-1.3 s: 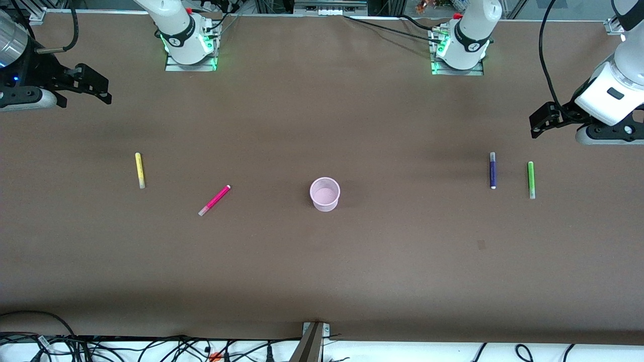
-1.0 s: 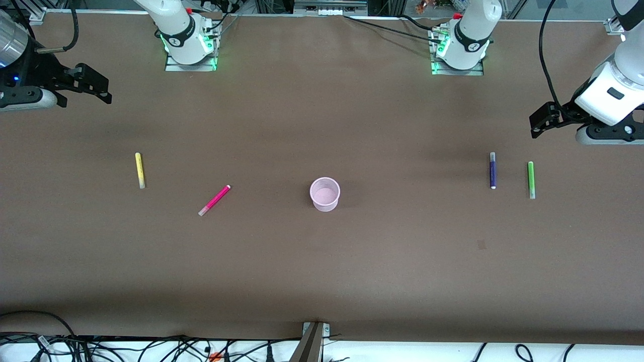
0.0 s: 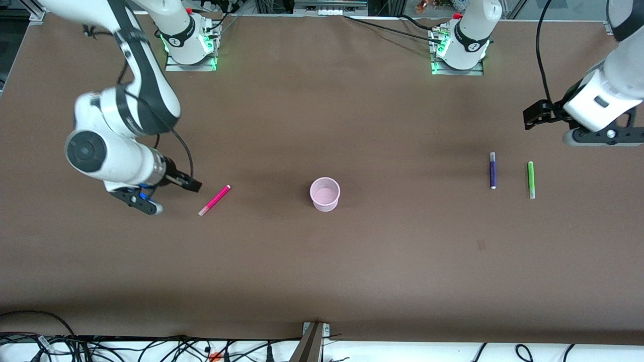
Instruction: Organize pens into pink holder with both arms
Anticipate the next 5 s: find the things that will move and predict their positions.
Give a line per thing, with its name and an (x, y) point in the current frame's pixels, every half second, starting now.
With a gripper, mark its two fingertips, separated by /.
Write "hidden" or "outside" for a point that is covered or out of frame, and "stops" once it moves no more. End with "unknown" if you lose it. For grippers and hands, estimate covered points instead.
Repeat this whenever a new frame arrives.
pink pen: (214, 200) (214, 200) (214, 200) (219, 198) (250, 175) (299, 168) (326, 170) (332, 180) (328, 191) (326, 195) hidden
purple pen: (492, 170) (492, 170) (492, 170) (492, 170) (495, 170) (513, 166) (516, 173) (502, 192) (452, 197) (400, 183) (369, 181)
robot's left gripper: (526, 125)/(567, 125) (510, 160)/(542, 161) (485, 181)/(513, 185) (485, 182)/(503, 186) (490, 183)/(495, 184) (504, 183)/(510, 184) (515, 188)/(521, 189) (494, 209)/(498, 212) (447, 209)/(450, 214) (390, 190)/(392, 196) (340, 199)/(342, 205)
robot's right gripper: (172, 171)/(197, 185) (200, 184)/(219, 199) (216, 186)/(229, 197) (228, 188)/(231, 191) (259, 163)/(262, 167) (307, 154)/(308, 159) (344, 164)/(345, 170) (342, 176)/(343, 182) (341, 176)/(343, 190) (288, 182)/(298, 209) (205, 173)/(229, 188)

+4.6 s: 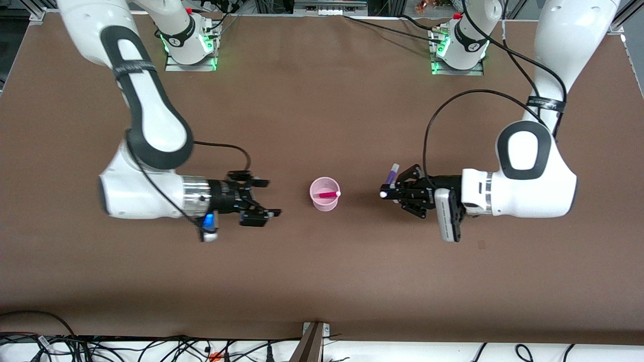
purple pen: (389, 180) (364, 182) (339, 183) (316, 185) (319, 191) stops
robot's left gripper: (381, 189)/(383, 195) (329, 198)/(331, 204) (298, 183)/(300, 190) (305, 185)/(306, 191) (306, 184)/(308, 193) (309, 165)/(313, 195) (356, 149)/(362, 180) (426, 146)/(440, 174) (504, 147)/(534, 173) (535, 131)/(580, 138) (542, 132)/(583, 132)
robot's right gripper: (268, 184)/(279, 211) (187, 170)/(214, 181) (121, 142)/(157, 143) (101, 142)/(139, 144) (91, 129)/(129, 131) (73, 123)/(111, 125) (66, 118)/(105, 121) (67, 118)/(106, 121) (76, 124)/(114, 127) stops

